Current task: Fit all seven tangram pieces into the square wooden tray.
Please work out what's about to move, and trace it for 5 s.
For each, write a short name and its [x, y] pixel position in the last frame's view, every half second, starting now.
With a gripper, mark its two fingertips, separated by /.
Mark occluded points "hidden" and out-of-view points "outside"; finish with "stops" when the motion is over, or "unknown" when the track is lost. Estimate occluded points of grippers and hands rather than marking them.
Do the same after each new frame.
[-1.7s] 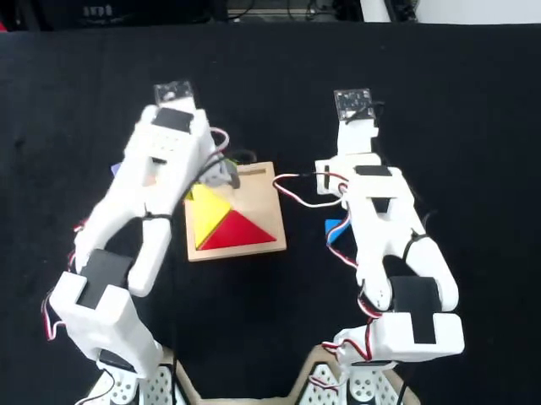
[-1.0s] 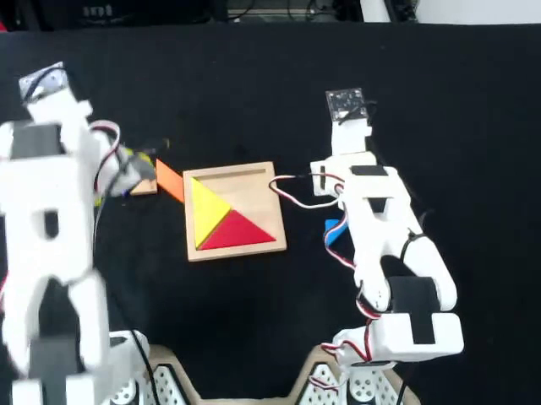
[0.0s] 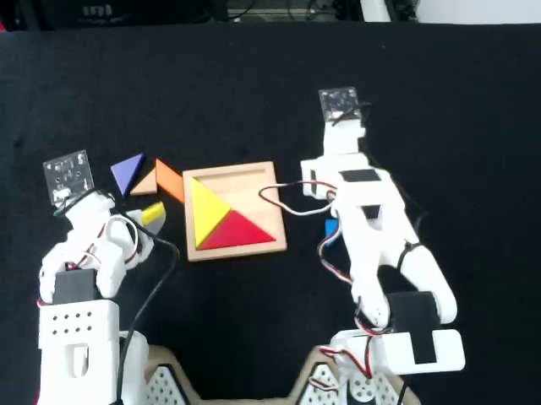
left gripper: [114, 228]/[161, 207] [125, 226]/[178, 208] [127, 224]/[150, 210] [128, 220]/[142, 212] stops
right gripper: [332, 191]/[344, 190] [271, 189]/[282, 184] [249, 192]/[260, 187] [243, 198]/[254, 192] [234, 205]/[245, 199] [235, 204]/[246, 198] [252, 201]/[263, 196] [255, 205]/[266, 200] [253, 211]/[264, 206] [251, 218]/[262, 212] [267, 195]/[278, 190]

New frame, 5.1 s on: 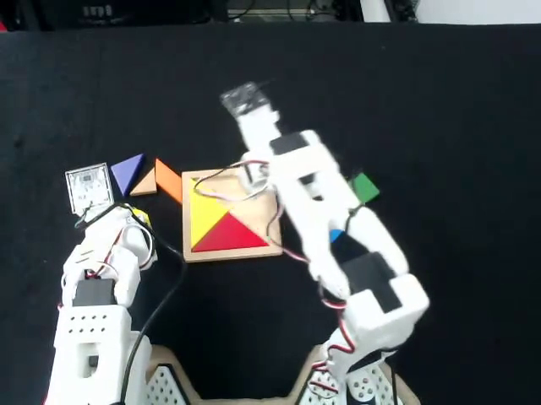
orange parallelogram: [169, 181] [169, 181] [169, 181] [169, 181] [169, 181] [169, 181] [169, 181] [169, 183] [167, 195] [155, 227] [154, 229]
left gripper: [127, 220]/[140, 213] [118, 220]/[130, 213] [125, 221]/[138, 213] [115, 214]/[128, 208] [119, 205]/[132, 201] [141, 189]/[153, 188] [153, 173]/[165, 171] [158, 172]/[170, 173] [150, 178]/[166, 182] [139, 191]/[161, 201] [125, 204]/[150, 217]
right gripper: [270, 190]/[281, 186] [314, 179]/[325, 176] [316, 183]/[328, 181] [316, 183]/[328, 181] [316, 183]/[328, 181] [316, 186]/[327, 183] stops

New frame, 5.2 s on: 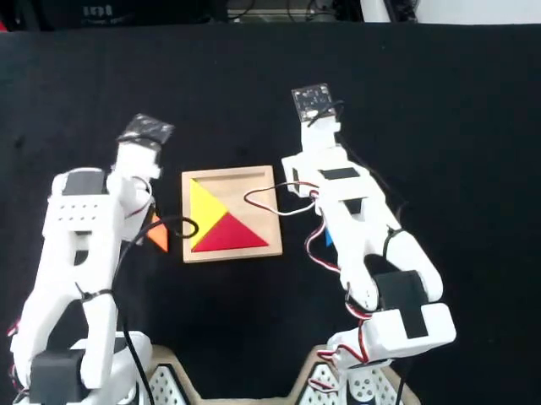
orange parallelogram: [154, 229] [153, 226] [150, 216] [148, 210] [148, 210] [148, 207] [147, 207] [142, 214] [138, 213] [137, 210] [137, 208]
left gripper: [121, 231]/[144, 235] [131, 247]/[158, 238] [127, 249]/[153, 233] [122, 231]/[148, 210] [126, 230]/[150, 204] [129, 234]/[150, 207] [130, 225]/[148, 200] [127, 229]/[147, 203] [118, 235]/[137, 208] [115, 234]/[133, 206] [114, 228]/[132, 200]

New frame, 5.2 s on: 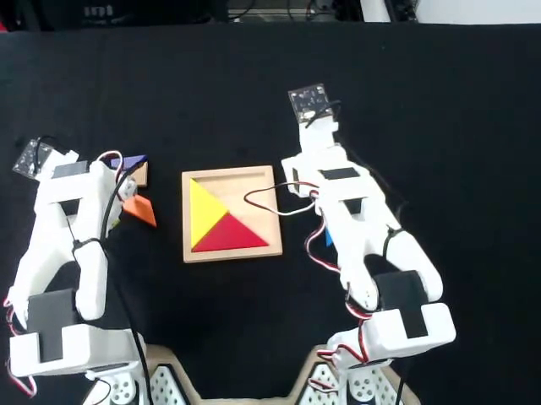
left gripper: [114, 224]/[131, 197] [118, 224]/[134, 201] [116, 223]/[134, 197] [120, 231]/[134, 202] [121, 227]/[133, 201] [120, 227]/[133, 201] [122, 235]/[136, 206] [115, 235]/[127, 206] [118, 227]/[130, 201] [118, 227]/[131, 199] [118, 232]/[131, 208]

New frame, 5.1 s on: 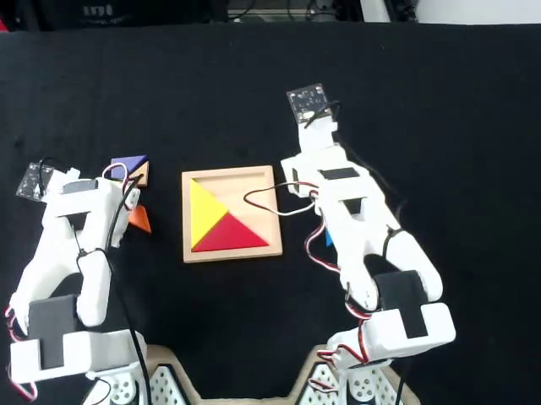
left gripper: [118, 233]/[131, 209] [118, 229]/[132, 202] [109, 244]/[123, 215] [112, 242]/[128, 213] [115, 240]/[132, 211] [118, 238]/[137, 208] [118, 236]/[134, 210] [118, 236]/[133, 210] [114, 237]/[129, 212] [113, 238]/[128, 211] [118, 234]/[134, 209]

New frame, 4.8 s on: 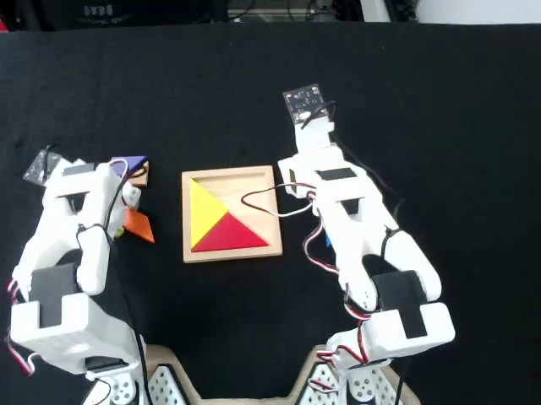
orange parallelogram: [136, 224] [135, 223] [149, 214] [154, 211] stops
left gripper: [118, 234]/[134, 209] [118, 234]/[134, 208] [134, 213]/[157, 198] [142, 204]/[168, 198] [144, 203]/[172, 204] [147, 202]/[177, 210] [132, 198]/[158, 209] [135, 200]/[159, 212] [142, 208]/[165, 221] [144, 207]/[167, 220] [142, 200]/[166, 213]
right gripper: [313, 189]/[325, 186] [313, 189]/[325, 186] [325, 187]/[337, 186] [332, 185]/[344, 184] [334, 182]/[345, 181] [336, 180]/[347, 179] [330, 180]/[341, 179] stops

